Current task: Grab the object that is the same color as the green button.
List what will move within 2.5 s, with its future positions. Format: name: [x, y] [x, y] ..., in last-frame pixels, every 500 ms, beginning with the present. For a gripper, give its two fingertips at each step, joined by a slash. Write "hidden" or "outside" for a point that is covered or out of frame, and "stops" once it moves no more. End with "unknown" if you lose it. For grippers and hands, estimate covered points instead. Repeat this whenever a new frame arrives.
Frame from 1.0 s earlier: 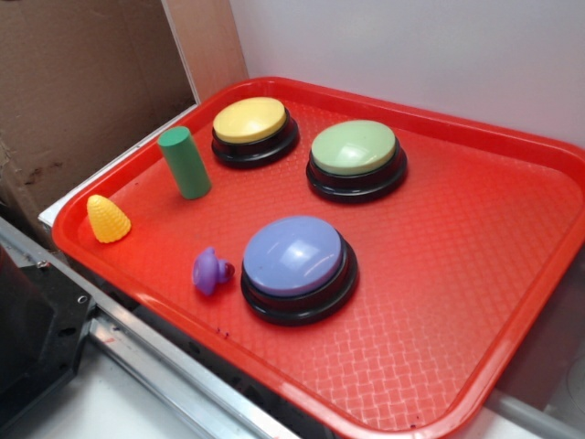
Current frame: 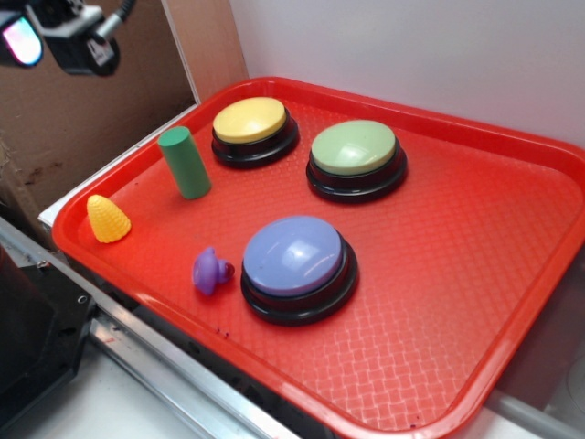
green cylinder: [185, 163] [184, 163] [182, 164] [183, 156] [175, 122] [166, 88]
robot's right gripper: [32, 57]/[92, 61] [76, 113]/[145, 106] [135, 145]/[200, 138] [164, 168]/[223, 161] [167, 168]/[212, 164] [154, 104]/[200, 103]

